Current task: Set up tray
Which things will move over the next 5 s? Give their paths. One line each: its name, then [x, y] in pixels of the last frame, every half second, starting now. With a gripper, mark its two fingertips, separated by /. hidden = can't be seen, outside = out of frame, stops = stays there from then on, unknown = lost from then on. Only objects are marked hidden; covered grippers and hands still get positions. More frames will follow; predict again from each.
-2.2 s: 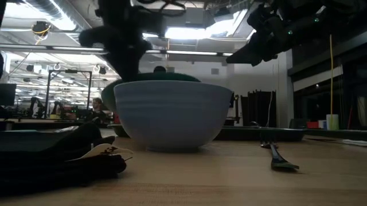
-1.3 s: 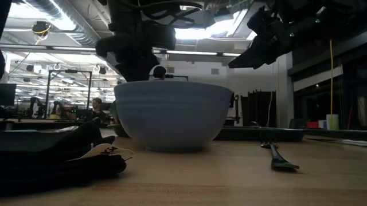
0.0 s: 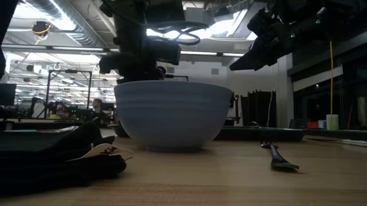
light blue bowl: [174, 115] [174, 115] [174, 115] [174, 115] [174, 115] [174, 115] [174, 115] [174, 115] [174, 115] [171, 115] [151, 110]
robot's left gripper: [147, 114]/[145, 115] [148, 114]/[146, 115] [147, 99]/[145, 99] [147, 60]/[145, 59] [134, 38]/[134, 38] [127, 35]/[127, 35] [133, 54]/[133, 51] [116, 81]/[120, 75] [123, 89]/[128, 82] [128, 108]/[133, 103] [130, 108]/[131, 107]
robot's right gripper: [230, 68]/[230, 69] [231, 69]/[230, 69] [232, 71]/[232, 71] [232, 71]/[231, 71] [230, 64]/[229, 65] [234, 54]/[233, 55] [237, 51]/[237, 52] [239, 55]/[239, 55] [241, 53]/[241, 54] stops

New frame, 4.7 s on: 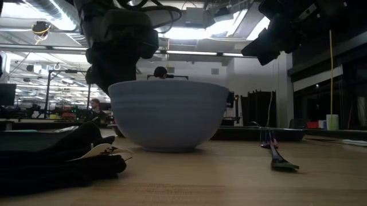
light blue bowl: [169, 115] [139, 107] [157, 45] [163, 63] [162, 72] [162, 84] [164, 95] [166, 103] [167, 112] stops
robot's left gripper: [128, 110]/[133, 105] [133, 107]/[133, 107] [148, 63]/[148, 63] [150, 65]/[150, 65] [148, 74]/[148, 74] [147, 79]/[148, 79] [149, 103]/[149, 103] [151, 107]/[152, 107] [152, 98]/[154, 97] [153, 61]/[154, 59] [148, 42]/[148, 42]
robot's right gripper: [243, 53]/[242, 54] [243, 53]/[242, 54] [241, 61]/[240, 62] [233, 50]/[233, 50] [232, 47]/[232, 48] [230, 48]/[229, 49] [227, 53]/[227, 53] stops

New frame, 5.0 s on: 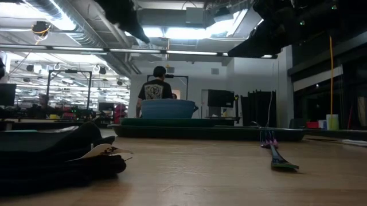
black cloth napkin with tag: [50, 159] [50, 159] [50, 159] [50, 159] [50, 159] [50, 159] [50, 159] [50, 159] [55, 159] [58, 158] [60, 158]
robot's left gripper: [148, 42]/[148, 42] [132, 20]/[132, 20] outside outside outside outside outside outside outside outside outside

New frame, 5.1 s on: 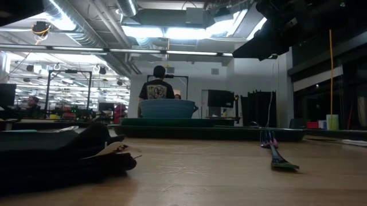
black cloth napkin with tag: [60, 158] [69, 157] [71, 104] [84, 85] [100, 76] [128, 69] [141, 65] [145, 65] [148, 65] [152, 64] [158, 59]
robot's left gripper: outside outside [3, 61]/[2, 61] [62, 27]/[62, 27] [106, 17]/[106, 17] outside outside outside outside outside [149, 4]/[149, 4]
robot's right gripper: [233, 55]/[233, 56] [236, 56]/[235, 57] [236, 56]/[235, 56] [235, 45]/[233, 47] [229, 34]/[228, 35] [225, 11]/[224, 12] outside outside outside outside/[164, 4] outside/[162, 2]

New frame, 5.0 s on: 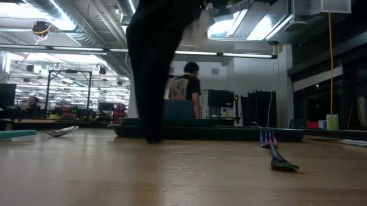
black cloth napkin with tag: [159, 58] [165, 62] [167, 64] [177, 59] [178, 58] [183, 55] [189, 53] [210, 49] [236, 49] [243, 46] [241, 60]
robot's left gripper: [149, 4]/[149, 4] [152, 3]/[152, 3] [158, 4]/[158, 4] outside outside outside outside outside outside [118, 19]/[118, 19] [133, 34]/[133, 34]
robot's right gripper: outside/[161, 1] outside/[166, 9] [177, 7]/[174, 22] [179, 14]/[178, 27] [178, 10]/[178, 25] [180, 8]/[179, 19] [188, 16]/[187, 17] [208, 10]/[208, 11] [241, 19]/[241, 19] [247, 13]/[246, 13] [245, 32]/[245, 32]

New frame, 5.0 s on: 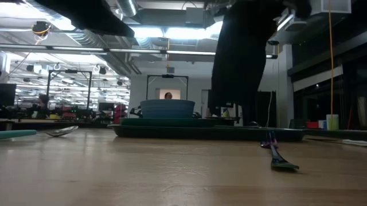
black cloth napkin with tag: [241, 60] [239, 73] [238, 90] [236, 105] [239, 113] [240, 116] [240, 118] [241, 119] [244, 122] stops
robot's left gripper: [133, 34]/[133, 34] [143, 46]/[143, 46] [145, 48]/[144, 48] stops
robot's right gripper: [245, 32]/[245, 32] [242, 49]/[242, 48] [235, 70]/[235, 70] [234, 98]/[234, 98] [237, 107]/[236, 107] [248, 115]/[246, 115] [239, 116]/[235, 115] [247, 119]/[236, 115] [256, 120]/[241, 116] [253, 120]/[244, 118] [234, 117]/[234, 117]

